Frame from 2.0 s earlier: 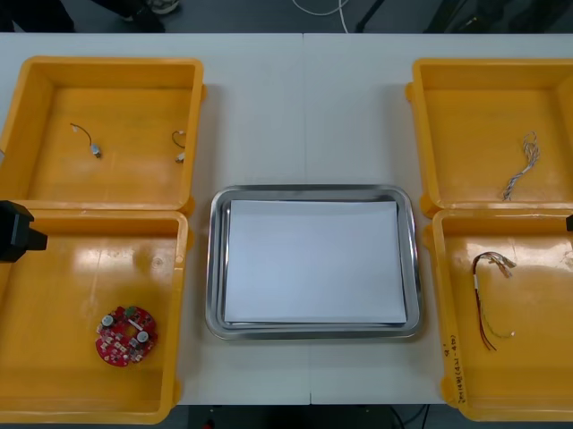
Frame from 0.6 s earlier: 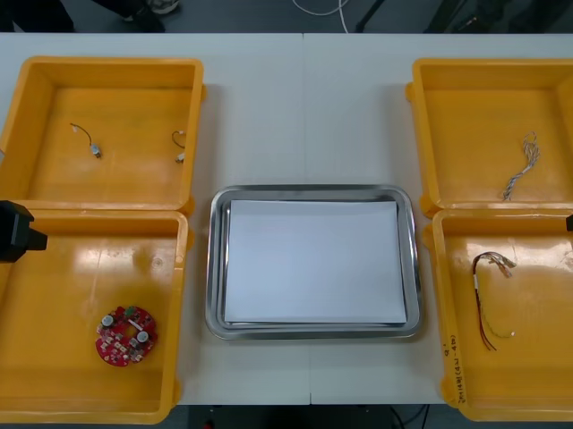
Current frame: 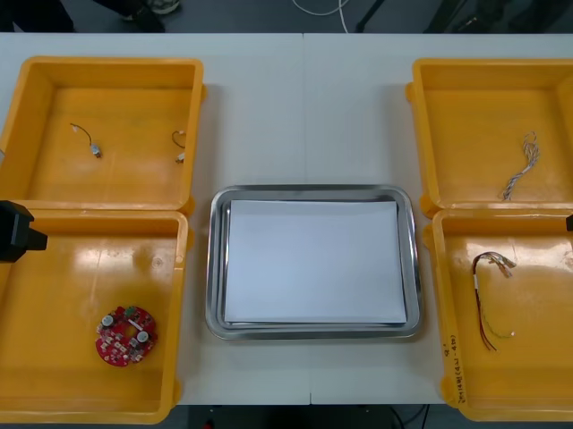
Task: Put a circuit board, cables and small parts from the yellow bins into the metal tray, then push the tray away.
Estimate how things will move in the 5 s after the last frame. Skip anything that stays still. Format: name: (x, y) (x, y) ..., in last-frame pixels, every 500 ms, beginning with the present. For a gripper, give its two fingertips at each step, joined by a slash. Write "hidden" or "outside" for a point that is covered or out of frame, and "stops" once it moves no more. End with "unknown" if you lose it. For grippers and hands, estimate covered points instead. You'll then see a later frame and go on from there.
left gripper: (47, 236)/(45, 249) (47, 236)/(45, 249) (47, 236)/(45, 249) (47, 236)/(45, 249) (47, 236)/(45, 249) (47, 236)/(45, 249) (55, 246)/(53, 259) (66, 259)/(63, 271) (77, 270)/(73, 283) (88, 281)/(82, 293) (98, 291)/(91, 303)
right gripper: (567, 218)/(568, 230) (567, 218)/(568, 230) (567, 218)/(568, 230) (567, 218)/(568, 230) (567, 218)/(568, 230) (567, 218)/(568, 230) (564, 215)/(565, 227) (561, 211)/(562, 223) (546, 215)/(547, 227) (513, 231)/(514, 242) (480, 246)/(482, 256)

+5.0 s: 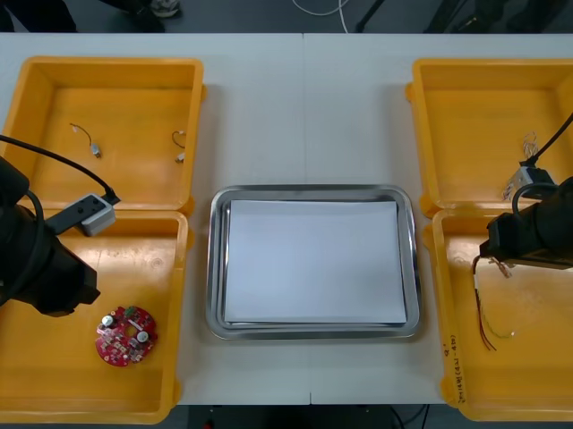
red round circuit board: (126, 336) (126, 336) (126, 336) (126, 336) (126, 336) (126, 336) (126, 340) (125, 339) (104, 335) (72, 318) (116, 304)
red, black and yellow cable: (490, 294) (490, 294) (490, 294) (490, 294) (490, 294) (490, 294) (488, 294) (492, 292) (505, 285) (540, 250) hidden
left gripper: (98, 291)/(91, 303) (116, 293)/(109, 304) (134, 294)/(126, 304) (145, 294)/(134, 307) (147, 304)/(132, 322) (147, 313)/(131, 332) (141, 321)/(132, 333) (143, 322)/(133, 333) (123, 315)/(113, 327) (97, 291)/(86, 305) (141, 281)/(130, 294)
right gripper: (480, 246)/(482, 256) (472, 252)/(475, 262) (463, 258)/(467, 268) (459, 264)/(468, 274) (456, 270)/(476, 280) (458, 274)/(479, 282) (468, 278)/(476, 281) (476, 276)/(484, 279) (497, 265)/(505, 269) (534, 232)/(543, 237) outside

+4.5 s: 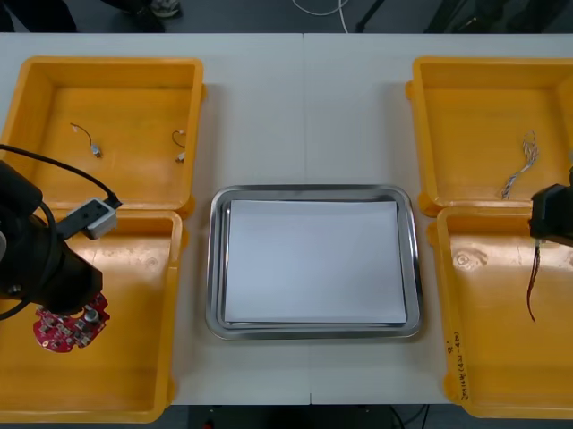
red round circuit board: (72, 318) (116, 304) (161, 291) (200, 287) (234, 290) (257, 291) (260, 292) stops
red, black and yellow cable: (540, 250) hidden hidden hidden hidden (498, 218) (495, 223) stops
left gripper: (97, 291)/(86, 305) (141, 281)/(130, 294) (186, 270)/(175, 282) (224, 268)/(213, 280) (256, 272)/(246, 283) (278, 273)/(268, 284) (278, 276)/(268, 287) (278, 282)/(268, 292) (278, 279)/(266, 292) (279, 274)/(262, 291) (277, 271)/(260, 289)
right gripper: (534, 232)/(543, 237) outside outside outside outside (479, 196)/(487, 203) (475, 202)/(484, 209) stops

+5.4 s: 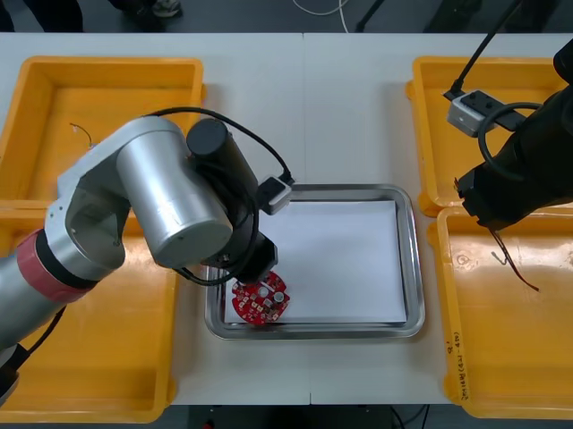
red, black and yellow cable: (495, 227) (471, 235) (424, 249) (384, 258) (376, 262) (364, 280) (356, 293) (347, 297) (349, 293) stops
left gripper: (268, 259)/(250, 277) (234, 220)/(217, 240) (188, 183)/(175, 206) (140, 154)/(132, 181) (112, 135)/(107, 164) (96, 115)/(94, 142) (90, 106)/(91, 132) (101, 115)/(104, 141) (103, 119)/(106, 144) (107, 123)/(109, 148) (110, 133)/(109, 153)
right gripper: (475, 206)/(484, 214) (450, 219)/(459, 227) (402, 239)/(410, 248) (366, 258)/(371, 267) (362, 272)/(365, 280) (352, 290)/(354, 298) (346, 302)/(346, 310) (336, 303)/(336, 313) (338, 295)/(335, 317) (342, 280)/(338, 304) (369, 240)/(367, 266)

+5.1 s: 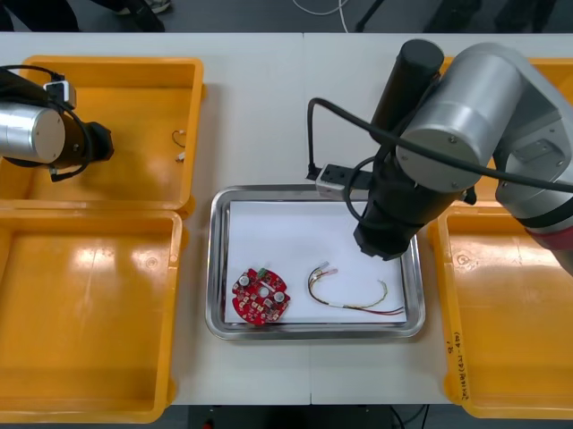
left gripper: (110, 135)/(109, 154) (110, 139)/(110, 151) (110, 141)/(110, 150) (110, 138)/(109, 148) (107, 129)/(106, 140) (145, 142)/(142, 153) (199, 180)/(193, 190) (244, 214)/(237, 223) (262, 225)/(255, 234) stops
right gripper: (375, 231)/(374, 257) (394, 177)/(408, 199) (436, 137)/(460, 150) (490, 124)/(514, 125) (528, 130)/(553, 123) (539, 121)/(568, 116) (539, 111)/(571, 116) (536, 127)/(571, 137) (531, 143)/(563, 158) (521, 150)/(551, 167) (511, 154)/(537, 173)

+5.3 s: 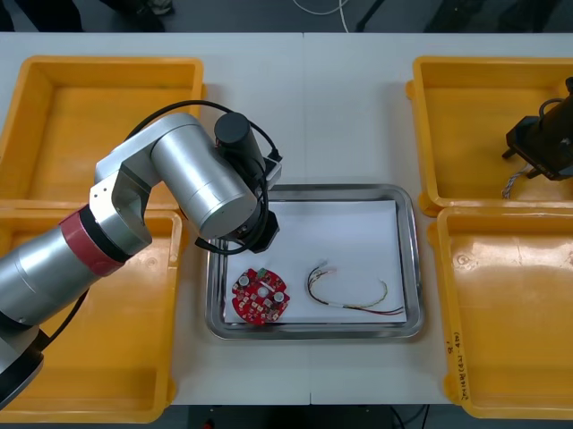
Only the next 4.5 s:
twisted black and white cable: (524, 164) (520, 164) (513, 165) (517, 157) (532, 129) (517, 104) (457, 111) (397, 141) (369, 190) (346, 220)
left gripper: (266, 225)/(253, 239) (267, 215)/(250, 235) (244, 184)/(229, 208) (189, 143)/(181, 171) (136, 125)/(132, 156) (115, 122)/(113, 151) (121, 110)/(121, 138) (132, 94)/(134, 123) (157, 101)/(158, 127) (168, 108)/(167, 132)
right gripper: (504, 157)/(529, 177) (504, 161)/(522, 176) (506, 162)/(514, 170) (514, 152)/(520, 158) (531, 123)/(538, 129) (517, 99)/(525, 104) (457, 107)/(467, 113) (397, 143)/(406, 150) (369, 191)/(376, 199) (348, 221)/(353, 229)

